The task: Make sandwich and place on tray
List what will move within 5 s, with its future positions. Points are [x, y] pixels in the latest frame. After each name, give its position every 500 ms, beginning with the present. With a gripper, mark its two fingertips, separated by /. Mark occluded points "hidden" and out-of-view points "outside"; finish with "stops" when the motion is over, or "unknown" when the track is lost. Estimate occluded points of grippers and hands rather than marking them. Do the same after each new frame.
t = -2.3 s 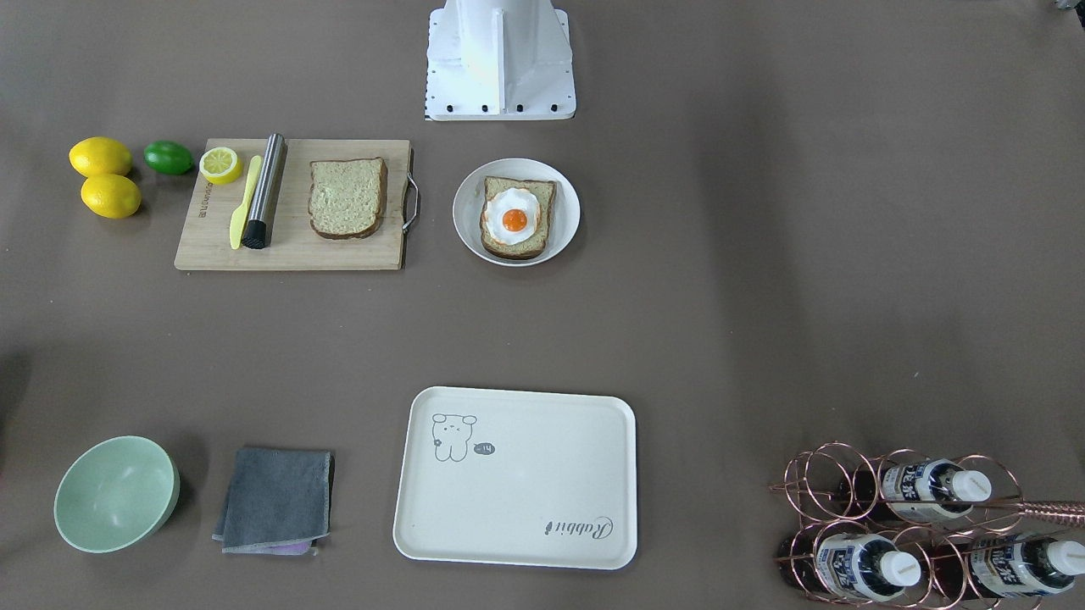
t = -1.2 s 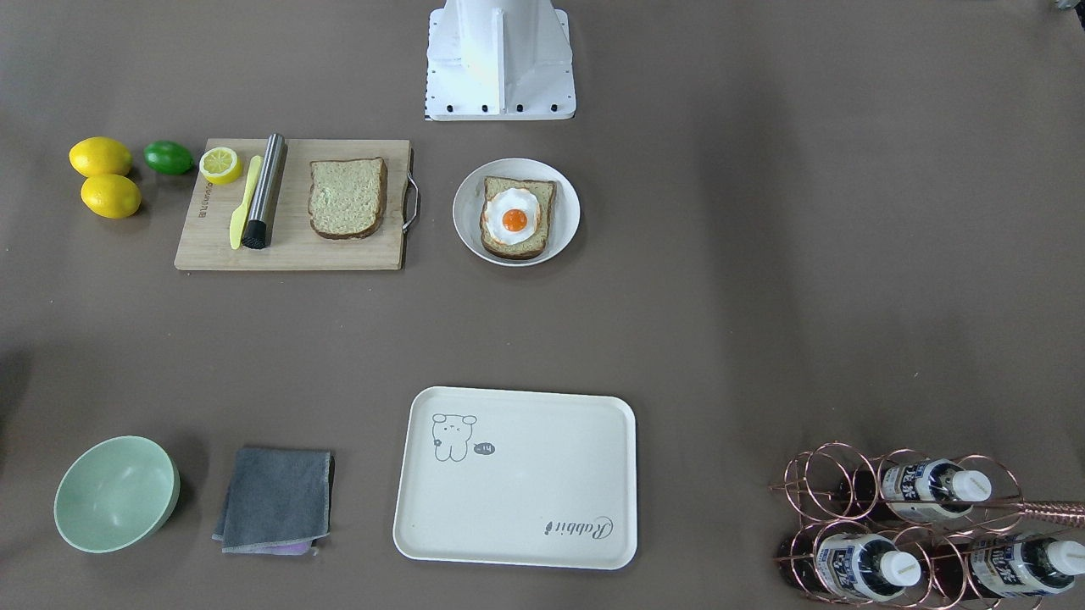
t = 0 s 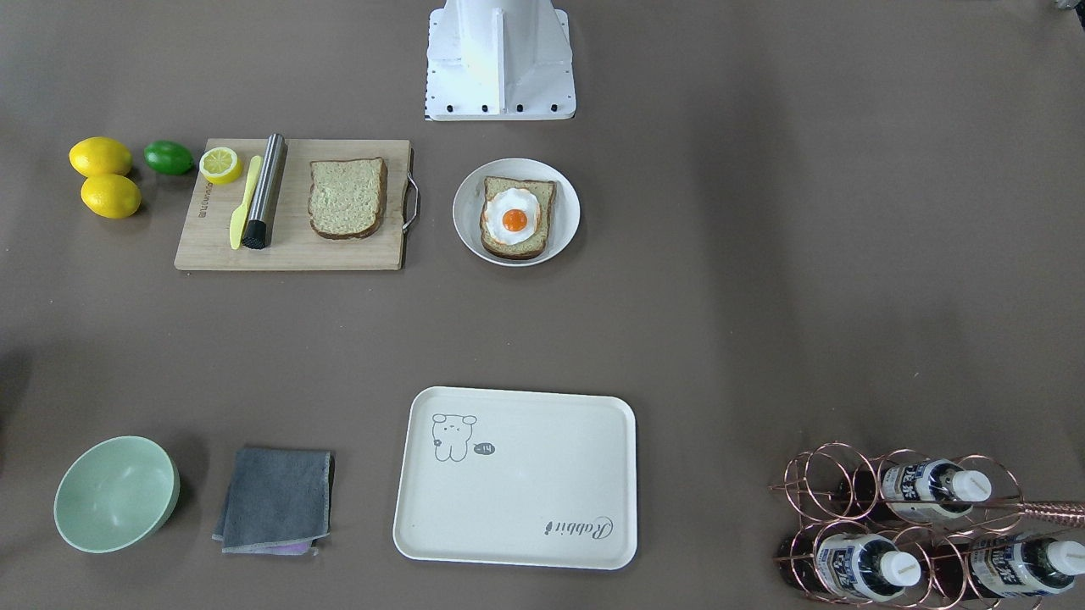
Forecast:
robot's right gripper: outside outside outside outside outside outside outside outside outside outside [40, 183]/outside

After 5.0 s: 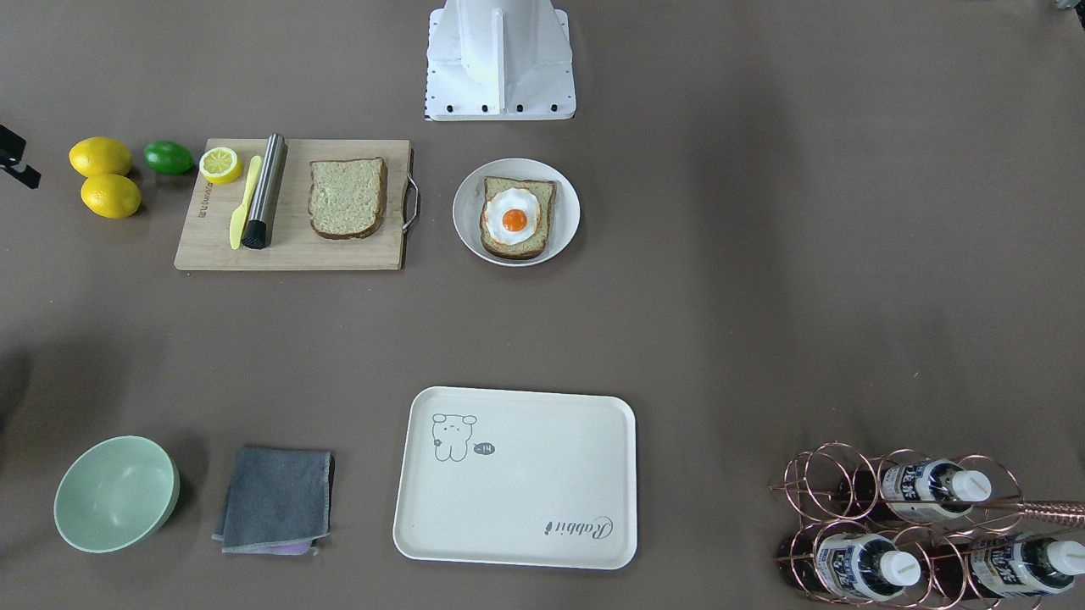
plain bread slice: [348, 198] [348, 198] [348, 198] [348, 198] [348, 198] [348, 198] [348, 198] [349, 199] [353, 200] [357, 201] [376, 201]
robot's right gripper: [34, 183]/outside [156, 171]/[98, 185] [250, 175]/[195, 186] [310, 176]/[258, 183] [333, 181]/[284, 186] [340, 188]/[295, 191] [342, 192]/[301, 195] [342, 196]/[304, 198] [336, 198]/[311, 200] [329, 197]/[324, 198] [340, 195]/[336, 195]

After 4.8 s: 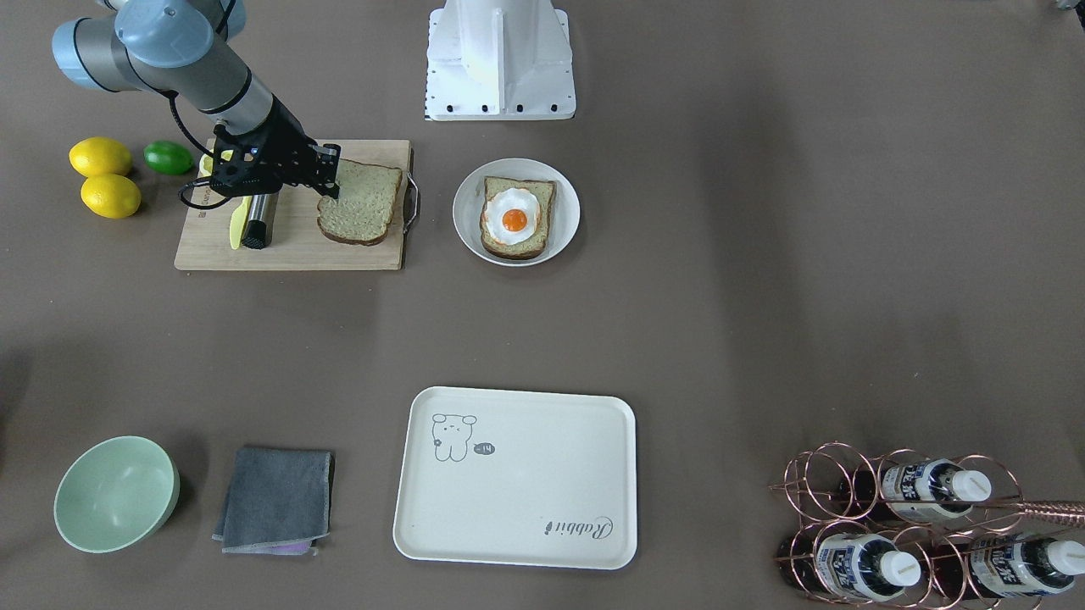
plain bread slice: [359, 202] [409, 199] [459, 197] [506, 195] [514, 200] stops
robot's left gripper: outside/[1083, 156] outside outside outside outside outside outside/[1048, 161] [990, 186]/[938, 179] [841, 197]/[794, 189] [708, 202]/[665, 196] [642, 206]/[603, 201]
robot's right gripper: [334, 196]/[330, 196] [376, 195]/[373, 195] [445, 185]/[442, 185] [487, 192]/[484, 193] [492, 198]/[489, 199] [496, 198]/[484, 202] [495, 200]/[449, 210] [438, 220]/[387, 226] [346, 234]/[292, 243] [214, 228]/[159, 238] [115, 215]/[58, 226]

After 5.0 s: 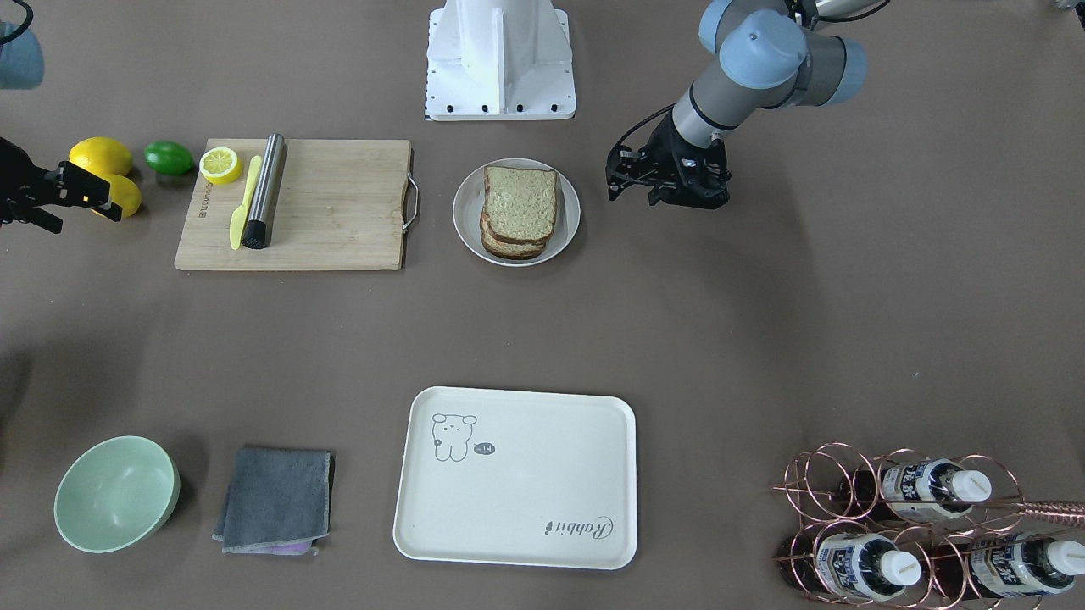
plain bread slice: [520, 205] [520, 205] [520, 205] [520, 205] [520, 205] [520, 205] [520, 205] [520, 205] [518, 212] [515, 219] [515, 244]
round white plate: [515, 212] [515, 212] [515, 212] [515, 212] [515, 212] [515, 212] [515, 212] [515, 212] [513, 220] [511, 227] [513, 253]
bread slice with egg topping: [517, 217] [517, 217] [517, 217] [517, 217] [517, 217] [517, 217] [517, 217] [517, 217] [514, 225] [511, 233] [513, 258]
robot's left gripper: [644, 205]/[605, 200] [602, 216]/[570, 211] [590, 216]/[561, 211] [584, 215]/[558, 210] [578, 214]/[558, 211] [576, 214]/[560, 211] [575, 215]/[560, 212] [573, 216]/[563, 214] [565, 214]/[564, 214] [564, 221]/[563, 221] [572, 255]/[571, 255]
robot's right gripper: [118, 216]/[61, 227] [68, 202]/[10, 213] [59, 200]/[1, 211] [58, 200]/outside [55, 199]/outside stops

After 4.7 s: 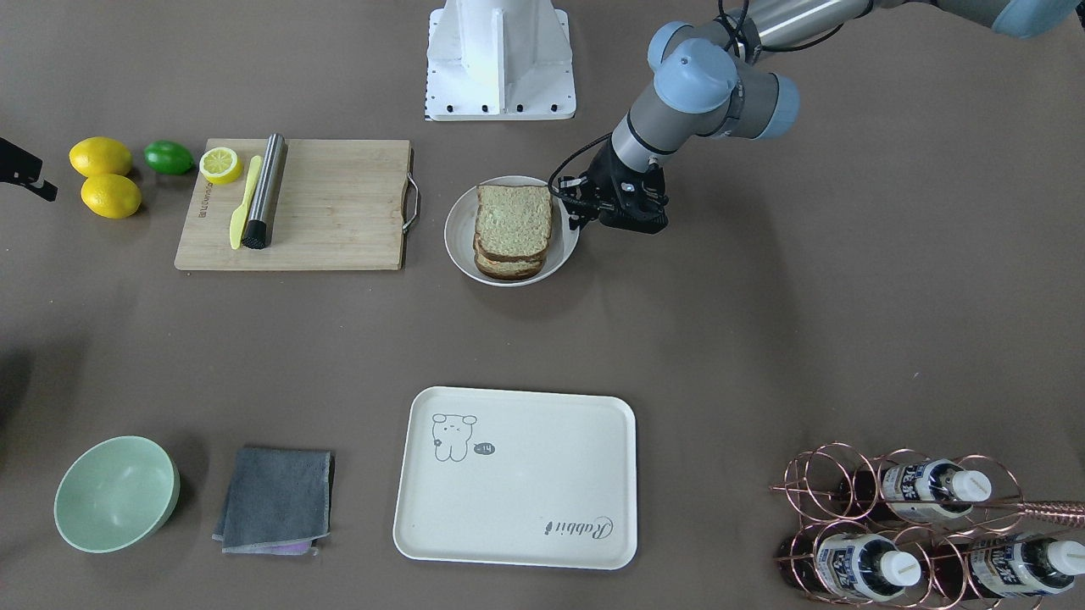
plain bread slice: [514, 222] [517, 257] [523, 305] [539, 398] [536, 443] [529, 474] stops
round white plate: [510, 230] [514, 266] [522, 315] [540, 405] [537, 450] [529, 481] stops
bread slice with egg topping: [510, 236] [514, 272] [522, 322] [540, 413] [537, 458] [529, 488] stops
robot's left gripper: [566, 230]/[565, 230] [577, 280]/[575, 280] [605, 352]/[603, 352] [610, 415]/[608, 415] [607, 450]/[605, 450] [602, 464]/[600, 464] [595, 465]/[592, 465] [628, 462]/[577, 467] [706, 391]/[643, 397] [811, 294]/[747, 290] [946, 220]/[880, 209]
robot's right gripper: [50, 195]/outside [51, 195]/outside [52, 195]/outside [46, 197]/outside [51, 195]/outside [55, 195]/outside [56, 195]/outside [60, 195]/[0, 208] [56, 200]/outside [44, 204]/outside outside

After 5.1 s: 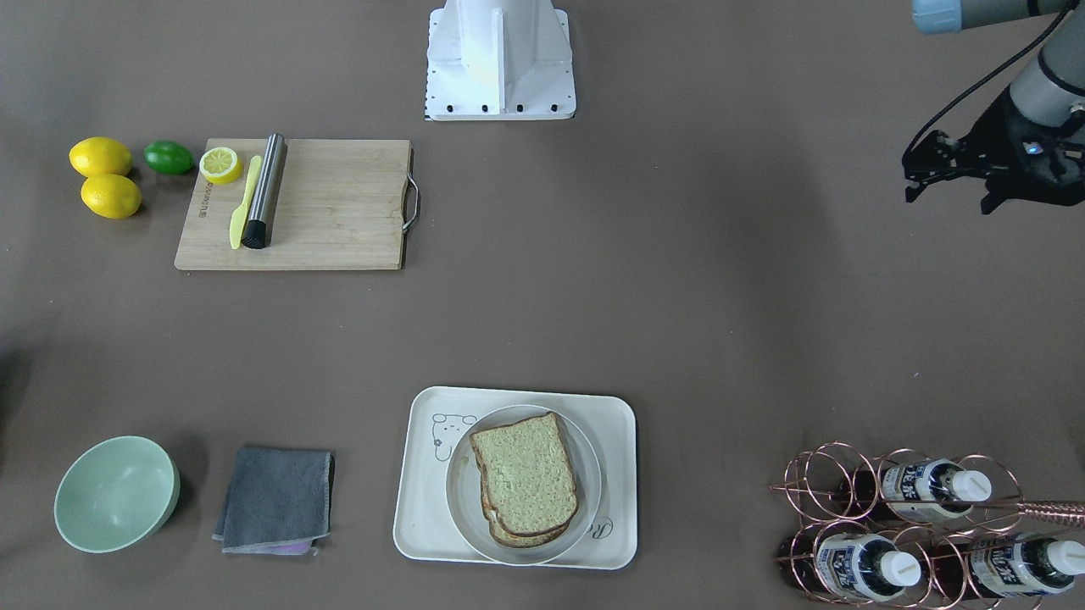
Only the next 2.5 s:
robot's left gripper: [976, 209]/[909, 198] [1070, 176]/[1000, 168] outside/[1039, 162] outside/[1048, 165] outside/[1082, 155] outside

